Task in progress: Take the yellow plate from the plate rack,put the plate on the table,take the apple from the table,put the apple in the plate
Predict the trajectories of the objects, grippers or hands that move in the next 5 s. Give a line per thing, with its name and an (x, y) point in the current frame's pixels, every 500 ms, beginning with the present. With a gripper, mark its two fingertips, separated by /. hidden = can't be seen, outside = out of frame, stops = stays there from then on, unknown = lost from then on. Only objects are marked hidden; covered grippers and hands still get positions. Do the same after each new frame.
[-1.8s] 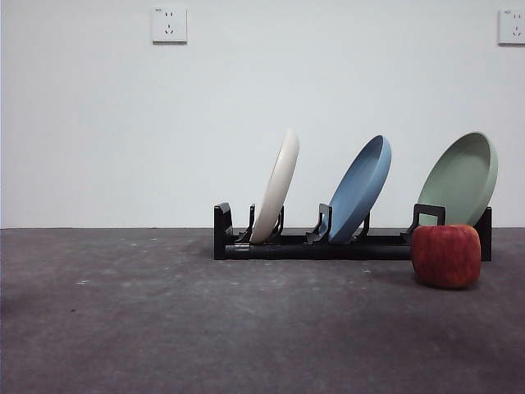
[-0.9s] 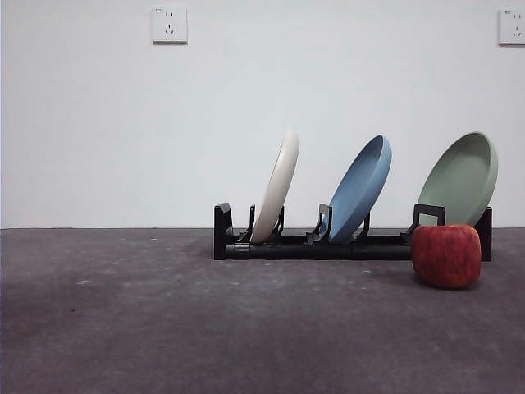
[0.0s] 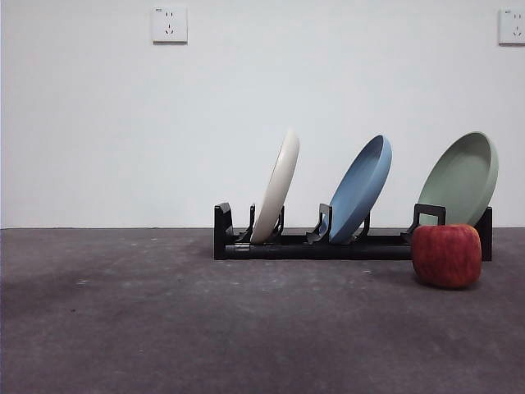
pale yellow plate: (276, 186) (276, 186) (276, 186) (275, 187) (270, 160) (234, 99) (219, 116) (270, 275) (277, 290) stops
left gripper: outside outside (265, 129)/(309, 110) (278, 163)/(308, 157) (280, 123)/(291, 125) (252, 60)/(260, 63) (252, 98)/(255, 104) (309, 288)/(301, 303) (355, 305)/(325, 348) outside outside

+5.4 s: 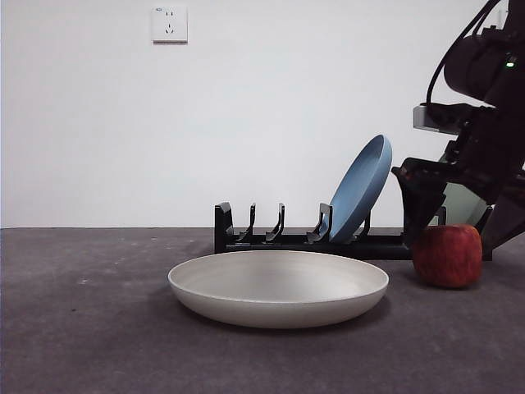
red apple: (445, 256) (448, 255) (426, 182) (323, 232) (300, 263) stops
right gripper: (406, 247)/(482, 252) (412, 258)/(480, 256) (391, 182)/(459, 183) (287, 237)/(355, 233) (262, 272)/(334, 267) (265, 245)/(342, 249) (327, 120)/(405, 149) (431, 5)/(514, 66) outside outside outside

